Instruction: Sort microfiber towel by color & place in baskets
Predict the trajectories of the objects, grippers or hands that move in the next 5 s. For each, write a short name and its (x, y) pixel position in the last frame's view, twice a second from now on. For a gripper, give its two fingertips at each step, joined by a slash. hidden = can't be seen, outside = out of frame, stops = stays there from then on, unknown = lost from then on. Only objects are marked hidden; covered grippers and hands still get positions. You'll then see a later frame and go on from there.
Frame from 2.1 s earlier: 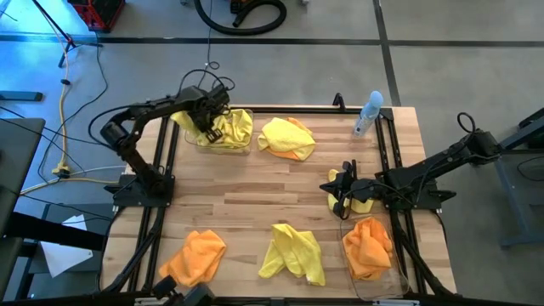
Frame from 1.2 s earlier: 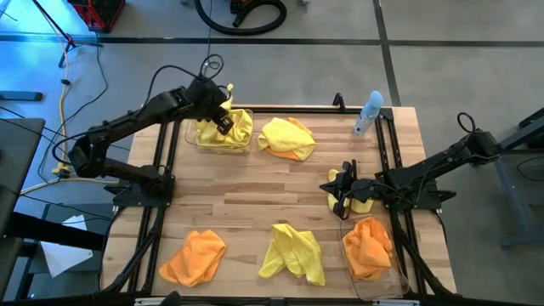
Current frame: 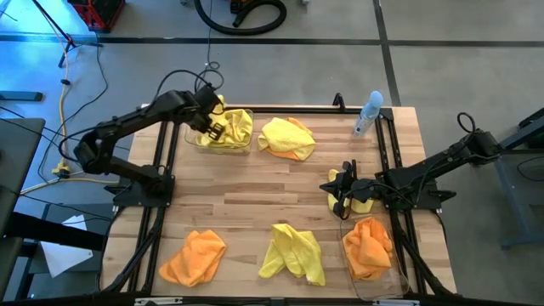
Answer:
robot's left gripper: (205, 125)/(206, 125) (205, 128)/(211, 131) (203, 115)/(210, 118) (200, 135)/(207, 138) (192, 132)/(199, 135) (192, 127)/(199, 128) (196, 111)/(203, 112) (206, 127)/(213, 129) (206, 122)/(213, 123) (210, 123)/(216, 126) (234, 147)/(238, 154)

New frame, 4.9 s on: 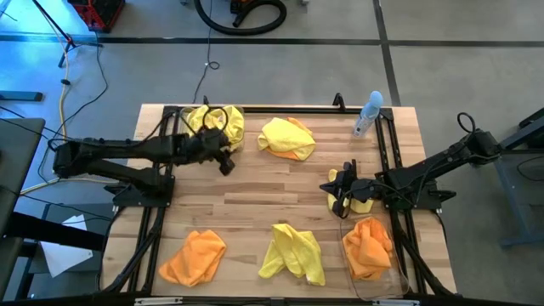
yellow microfiber towel: (350, 193) (350, 193) (350, 193) (350, 193) (350, 193) (350, 192) (326, 183) (289, 171) (267, 158) (250, 146) (232, 134)
robot's left gripper: (231, 143)/(236, 149) (238, 172)/(240, 180) (239, 179)/(239, 187) (233, 170)/(233, 178) (230, 163)/(231, 171) (230, 162)/(231, 170) (235, 155)/(237, 164) (257, 146)/(260, 160) (273, 153)/(274, 167) (268, 155)/(268, 157) (233, 123)/(233, 123)
robot's right gripper: (320, 187)/(320, 187) (319, 185)/(319, 185) (321, 173)/(321, 173) (326, 166)/(332, 157) (357, 190)/(364, 180) (361, 194)/(365, 188) (339, 176)/(339, 176) (293, 163)/(294, 163) (269, 163)/(269, 162) (270, 162)/(270, 159) (285, 170)/(286, 163)

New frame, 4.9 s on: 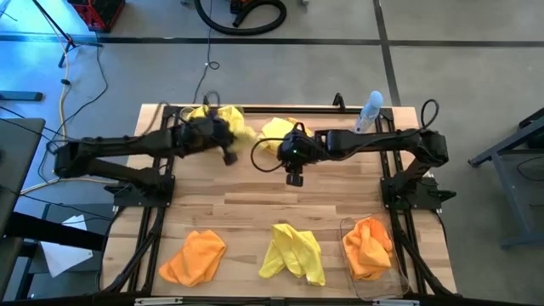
yellow microfiber towel: (235, 136) (219, 126) (213, 125) stops
robot's left gripper: (243, 131)/(244, 131) (216, 113)/(216, 113) (218, 126)/(219, 128) (211, 116)/(216, 121) (211, 112)/(215, 118) (215, 125)/(216, 126) (216, 130)/(216, 130) (215, 120)/(215, 120) (217, 124)/(218, 124) (218, 131)/(222, 136) (210, 123)/(215, 129)
robot's right gripper: (282, 167)/(283, 159) (288, 177)/(290, 170) (287, 180)/(289, 173) (287, 180)/(289, 173) (293, 183)/(295, 176) (305, 170)/(307, 164) stops

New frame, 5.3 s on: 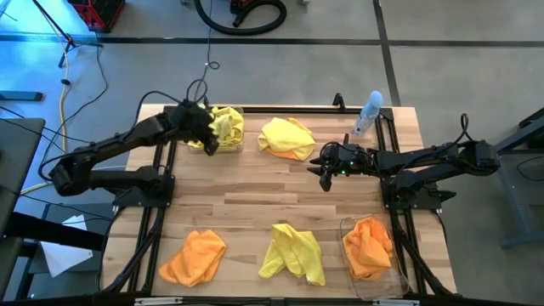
orange microfiber towel: (194, 258) (194, 258) (194, 258) (194, 258) (213, 240) (237, 216) (260, 194) (273, 180) (271, 174) (288, 181) (327, 196)
robot's left gripper: (214, 131)/(219, 136) (222, 151)/(225, 157) (222, 174)/(225, 181) (213, 217)/(216, 224) (198, 240)/(202, 248) (211, 229)/(211, 229) (247, 183)/(247, 183) (269, 164)/(269, 164) (270, 160)/(270, 161) (261, 164)/(262, 170) (246, 172)/(247, 178)
robot's right gripper: (307, 169)/(310, 163) (308, 166)/(311, 160) (308, 166)/(311, 160) (308, 166)/(311, 160) (308, 166)/(311, 160) (308, 166)/(311, 161) (301, 166)/(303, 159) (276, 173)/(278, 156) (263, 172)/(264, 165) (280, 171)/(280, 171) (321, 177)/(321, 177)

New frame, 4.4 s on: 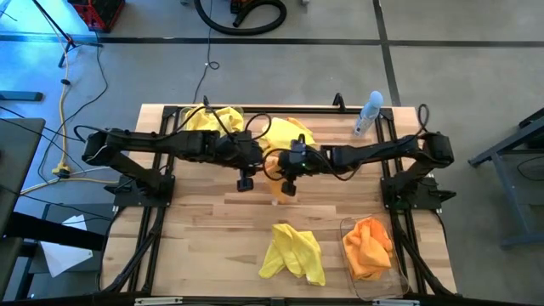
orange microfiber towel: (280, 178) (319, 193) (353, 210) (369, 237) (367, 247) (366, 243) (367, 238) (364, 232) (362, 226) (363, 234) (365, 236)
clear plastic basket: (373, 257) (373, 257) (373, 257) (373, 257) (373, 257) (372, 252) (371, 243) stops
robot's left gripper: (264, 161)/(264, 168) (250, 172)/(251, 178) (237, 170)/(238, 176) (233, 169)/(234, 175) (231, 170)/(232, 176) stops
robot's right gripper: (273, 171)/(273, 170) (310, 174)/(311, 174) (350, 202)/(350, 202) (368, 237)/(368, 237) (363, 244)/(363, 244) (361, 235)/(361, 235) (358, 232)/(360, 232) (361, 230)/(369, 227) (366, 231)/(376, 228) (360, 228)/(369, 226) (358, 231)/(368, 231)

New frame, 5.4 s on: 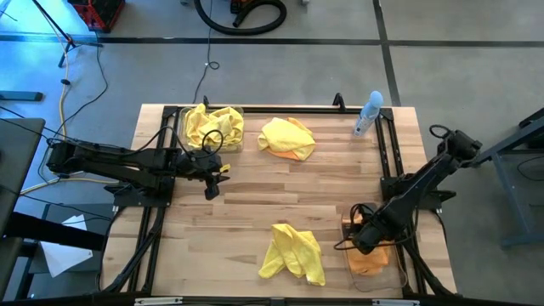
robot's left gripper: (228, 171)/(229, 177) (228, 172)/(229, 177) (228, 172)/(229, 177) (227, 172)/(229, 177) (227, 172)/(229, 177) (229, 171)/(230, 177) (242, 167)/(243, 173) (265, 154)/(266, 160) (272, 138)/(272, 144) (270, 137)/(271, 141) (271, 139)/(271, 139)
robot's right gripper: (359, 237)/(365, 237) (371, 231)/(378, 230) (368, 219)/(375, 218) (362, 231)/(369, 230) (369, 226)/(376, 224) (348, 192)/(353, 190) (320, 165)/(321, 163) (312, 158)/(313, 158) (312, 167)/(312, 166) stops

